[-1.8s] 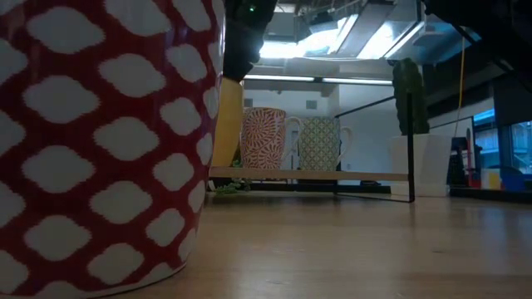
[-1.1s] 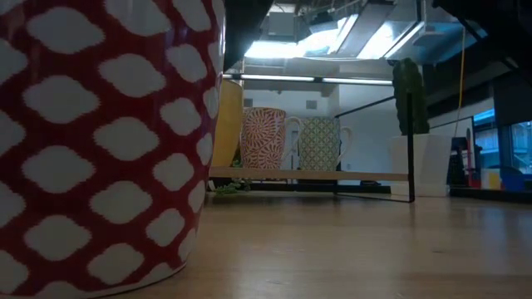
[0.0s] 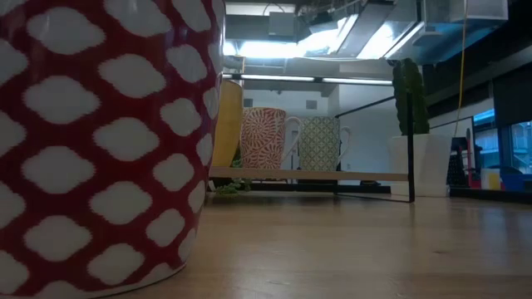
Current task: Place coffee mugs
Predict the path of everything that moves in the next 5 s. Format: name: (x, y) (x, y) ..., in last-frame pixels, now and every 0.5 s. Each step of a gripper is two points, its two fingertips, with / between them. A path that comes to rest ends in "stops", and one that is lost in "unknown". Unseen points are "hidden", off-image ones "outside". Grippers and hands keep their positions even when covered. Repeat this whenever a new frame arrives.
blue mug with white handle: hidden hidden hidden hidden hidden (478, 97) (352, 102) (312, 114) (302, 124) (296, 127) (289, 129)
right gripper: outside outside outside outside outside (474, 65)/(467, 69) (351, 86)/(351, 90) (310, 102)/(313, 106) (301, 112)/(304, 115) (296, 111)/(304, 116) (276, 94)/(285, 99)

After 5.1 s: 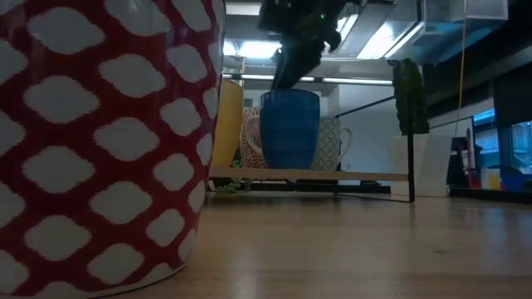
red and white lattice mug: (96, 135) (96, 135) (96, 135) (100, 133) (119, 125) (203, 86) (303, 39) (393, 8) (421, 43) (379, 79) (364, 120)
right gripper: (272, 90)/(280, 95) outside outside outside (204, 73)/(224, 85) outside outside outside (441, 19)/(450, 21) (397, 68)/(403, 71) (382, 114)/(388, 116)

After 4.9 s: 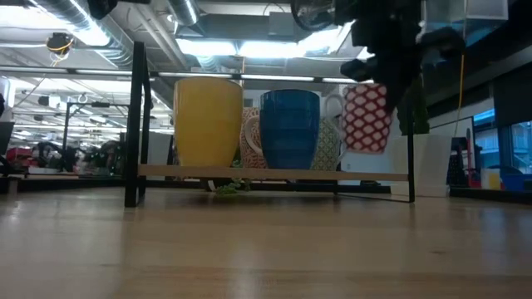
red and white lattice mug: (365, 118) (358, 130) (357, 135) (350, 136) stops
right gripper: (383, 111)/(389, 114) (377, 123)/(383, 125) (376, 129)/(382, 131) (363, 117)/(371, 121) (358, 102)/(368, 102) outside outside outside outside (421, 60)/(433, 64) (415, 80)/(424, 81)

